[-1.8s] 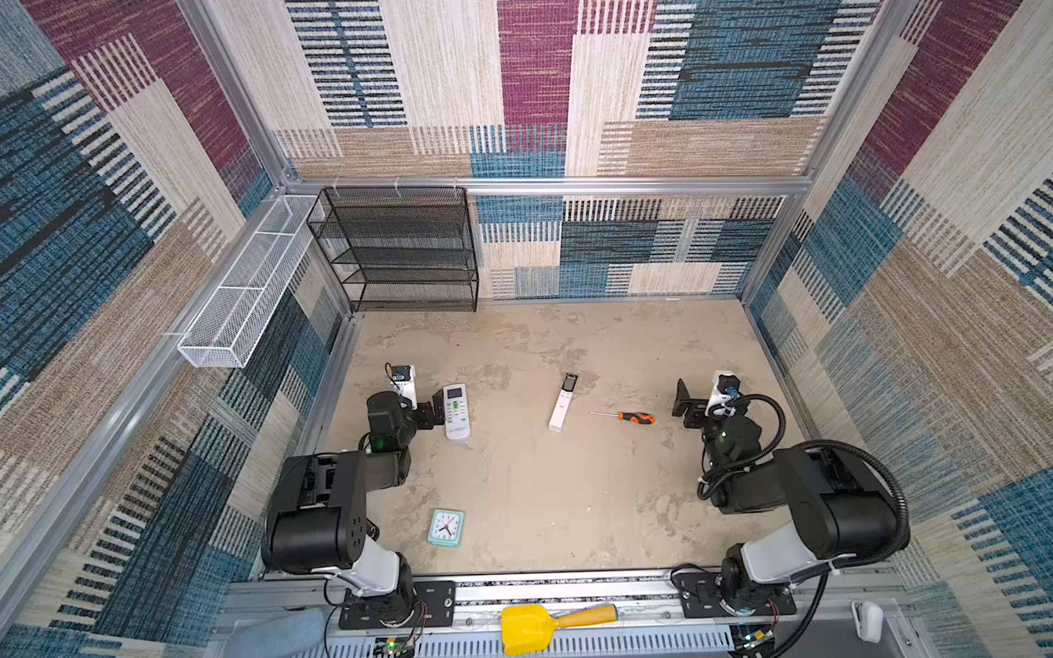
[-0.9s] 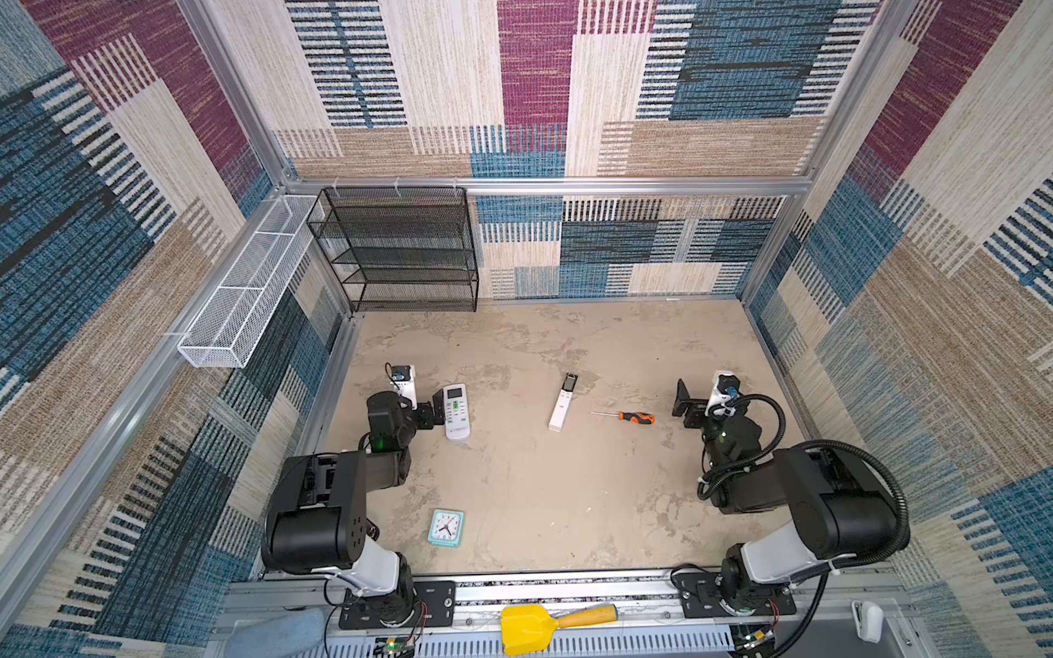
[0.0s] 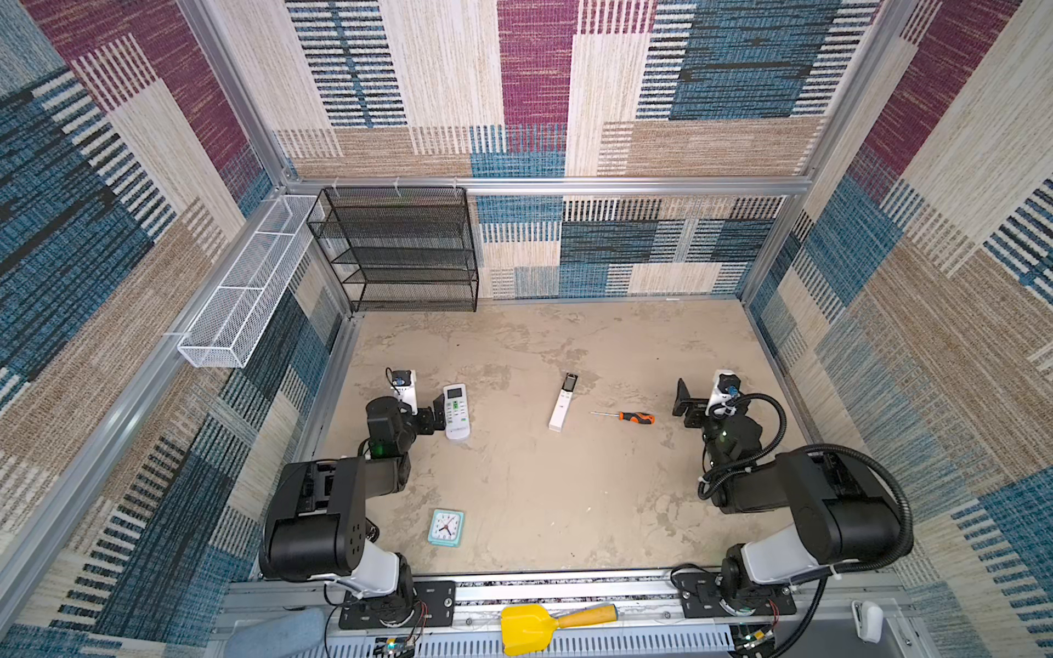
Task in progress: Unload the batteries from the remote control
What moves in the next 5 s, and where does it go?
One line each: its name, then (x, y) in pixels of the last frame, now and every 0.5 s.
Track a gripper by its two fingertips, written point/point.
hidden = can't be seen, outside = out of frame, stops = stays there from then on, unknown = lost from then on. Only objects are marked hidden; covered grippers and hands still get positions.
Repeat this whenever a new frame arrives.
slim white remote control: (563, 401) (563, 401) (563, 401) (564, 403) (563, 405) (558, 406) (550, 413) (544, 416) (547, 410) (547, 405) (546, 394)
robot's left gripper: (405, 396)/(443, 397) (389, 361)/(431, 355) (511, 380)/(550, 388) (547, 408)/(577, 418) (552, 404)/(572, 411) (557, 410)/(566, 413) (546, 421)/(557, 423) (538, 427)/(548, 427) (542, 418)/(550, 417) (544, 416)/(552, 414) (544, 387)/(551, 383)
robot's right gripper: (682, 381)/(725, 383) (690, 337)/(733, 345) (629, 385)/(663, 392) (631, 397)/(665, 405) (634, 398)/(668, 406) (635, 397)/(668, 405) (605, 365)/(620, 369) (553, 367)/(554, 367) (546, 370)/(547, 370) (543, 367)/(543, 368) (533, 358)/(533, 358)

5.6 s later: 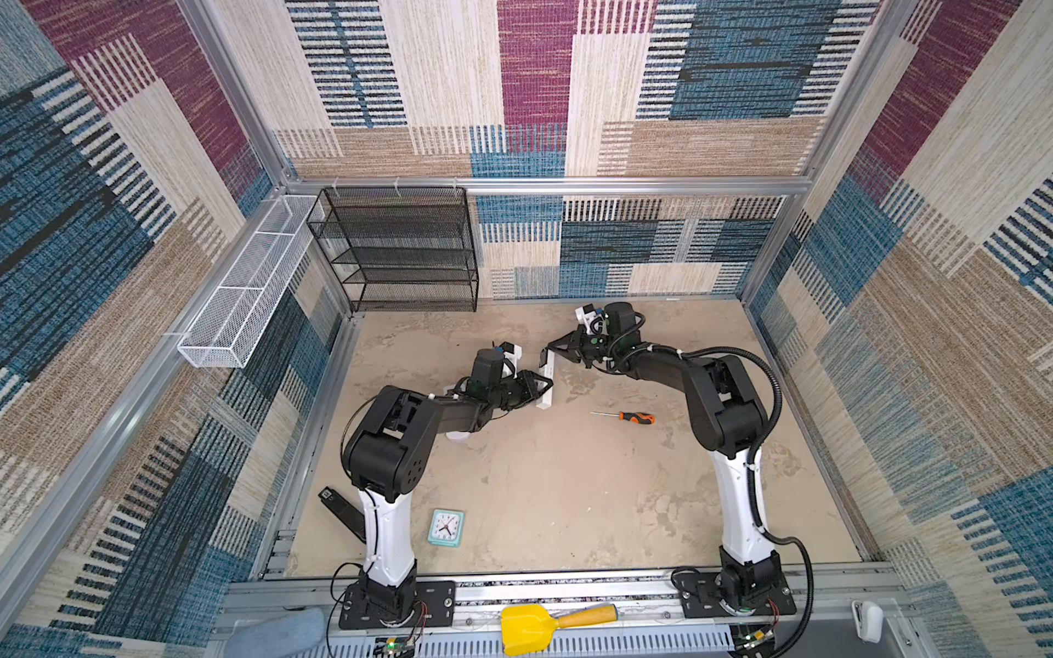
slim white remote control: (546, 378) (548, 377) (557, 375) (558, 377) (558, 380) (559, 384) (559, 378) (534, 366) (537, 351) (548, 336) (551, 334)
robot's left gripper: (545, 387)/(552, 383) (547, 387)/(554, 383) (556, 386)/(562, 382) (558, 385)/(564, 381) (557, 393)/(563, 389) (560, 393)/(565, 389) (559, 388)/(564, 383) (537, 378)/(543, 373) (532, 361)/(537, 357) (549, 349)/(551, 347) (554, 348)/(555, 345)
robot's right gripper: (548, 345)/(549, 346) (565, 344)/(566, 345) (559, 343)/(560, 343) (558, 345)/(558, 346) (557, 341)/(557, 341) (555, 347)/(556, 347) (559, 344)/(560, 345) (576, 315)/(583, 327) (570, 331)/(578, 339) (550, 334)/(551, 339) (546, 331)/(545, 333)

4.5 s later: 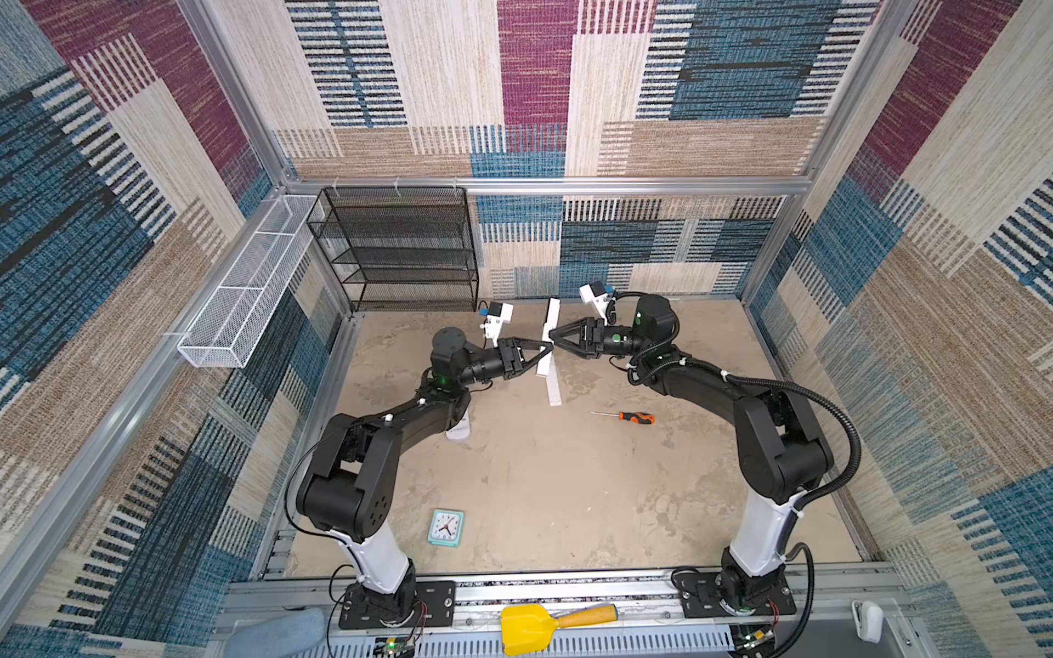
slim white remote control: (548, 336) (551, 334) (556, 315) (554, 398) (547, 430) (537, 422) stops
robot's left gripper: (549, 349)/(551, 347) (554, 348)/(555, 345) (532, 354)/(549, 350) (456, 395)/(495, 395) (458, 423)/(492, 423) (476, 442)/(501, 439) (512, 430)/(534, 437) (582, 409)/(598, 432) (621, 397)/(634, 419) (631, 412)/(642, 433) (636, 422)/(640, 427)
robot's right gripper: (550, 334)/(551, 339) (546, 331)/(545, 333) (550, 311)/(553, 313) (551, 380)/(561, 380) (541, 432)/(551, 427) (524, 420)/(541, 411) (587, 402)/(609, 398) (642, 418)/(663, 425) (657, 424)/(677, 434) stops

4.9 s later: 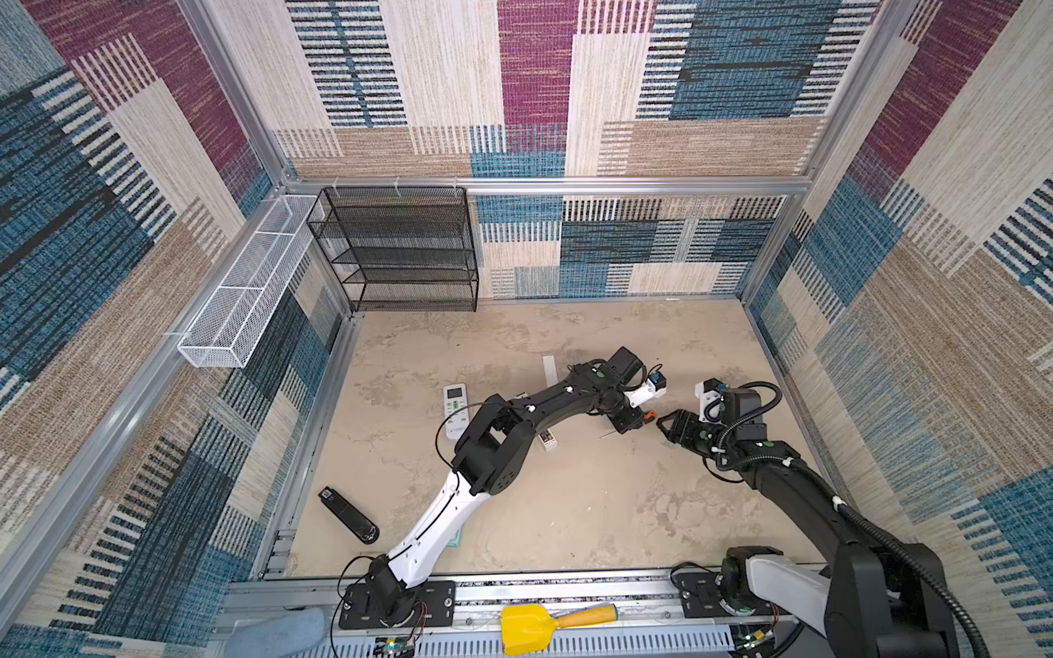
orange and black screwdriver: (630, 423) (622, 432) (627, 425) (626, 415) (624, 398) (613, 390) (606, 387) (599, 386) (593, 389) (587, 391) (582, 392)
robot's left gripper: (636, 421)/(640, 427) (626, 427)/(630, 431) (636, 416)/(641, 420) (631, 413)/(636, 418) (592, 409)/(610, 425) (596, 419)/(604, 428) (602, 420)/(603, 421) (591, 410)/(592, 411) (583, 411)/(584, 412) (578, 410)/(579, 411) (573, 408)/(574, 409)
robot's right gripper: (657, 422)/(676, 431) (648, 413)/(662, 424) (637, 407)/(649, 420) (626, 400)/(631, 405) (625, 376)/(631, 377) (609, 371)/(612, 369) (605, 375)/(607, 372) (587, 372)/(599, 373) (579, 369)/(585, 370) (576, 373)/(581, 374) (568, 374)/(577, 376)

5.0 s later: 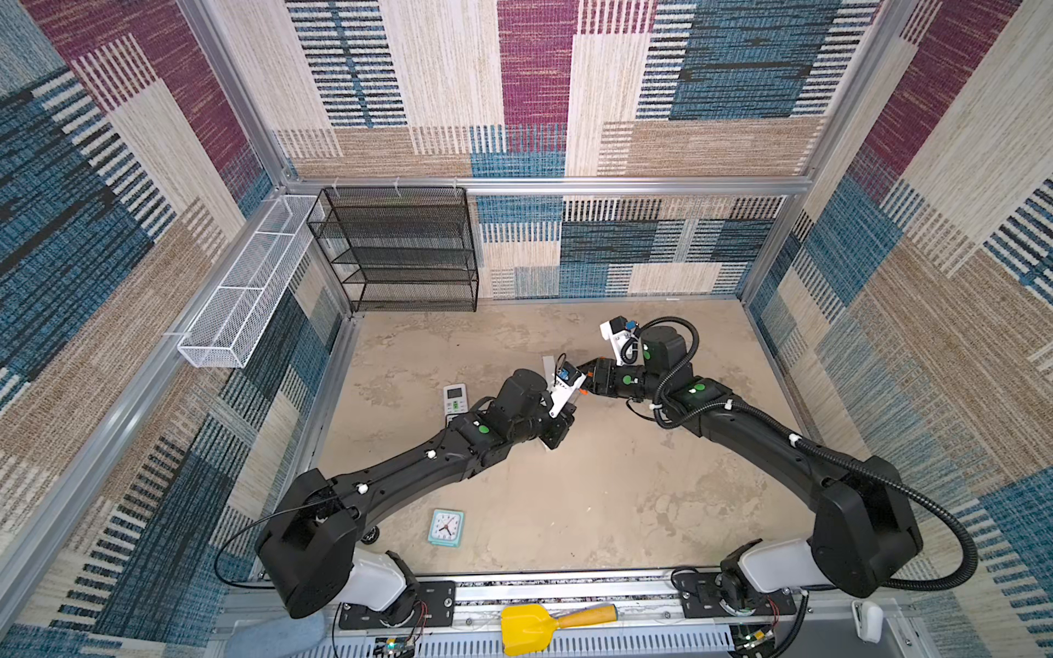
orange and black screwdriver: (582, 392) (581, 392) (583, 385) (568, 393) (553, 400) stops
robot's left gripper: (573, 408)/(574, 409) (570, 409)/(572, 410) (557, 402)/(578, 421) (514, 420)/(531, 421) (525, 441)/(531, 436) (530, 441)/(534, 438) stops
robot's right gripper: (569, 373)/(578, 375) (565, 376)/(571, 377) (566, 371)/(572, 371) (546, 386)/(552, 381) (535, 393)/(540, 386) (529, 398)/(534, 390) (531, 388)/(537, 383) stops

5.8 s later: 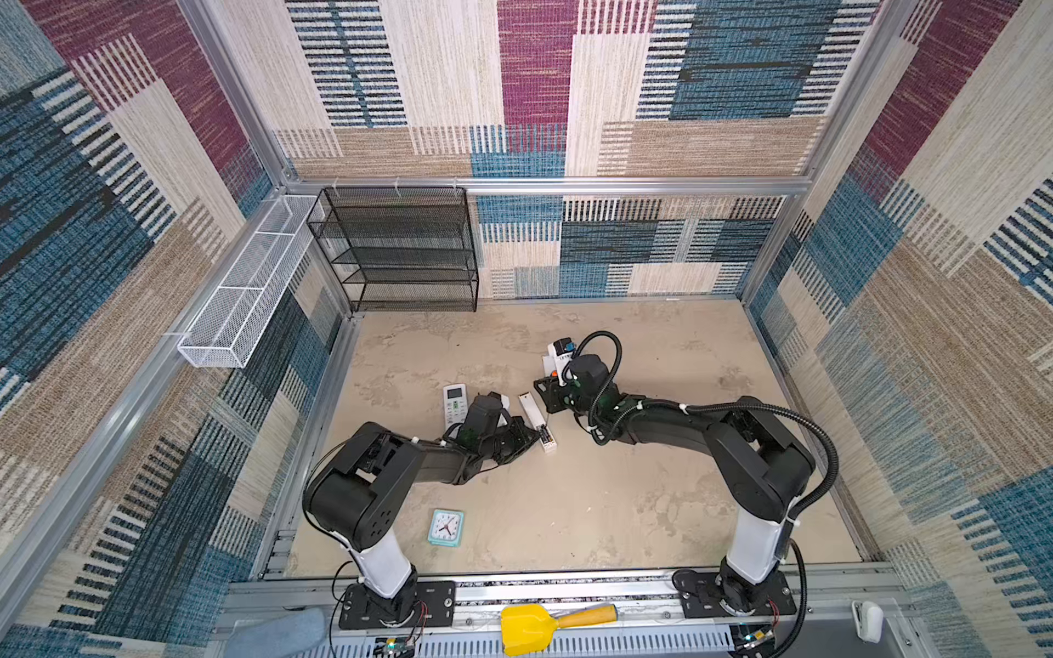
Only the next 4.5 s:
robot's right gripper: (534, 386)/(541, 384) (544, 384)/(550, 384) (547, 384)/(554, 385) (552, 385)/(558, 386) (556, 387)/(562, 389) (555, 392)/(562, 393) (544, 393)/(551, 392) (534, 392)/(542, 390) (534, 392)/(542, 390) (547, 389)/(555, 390)

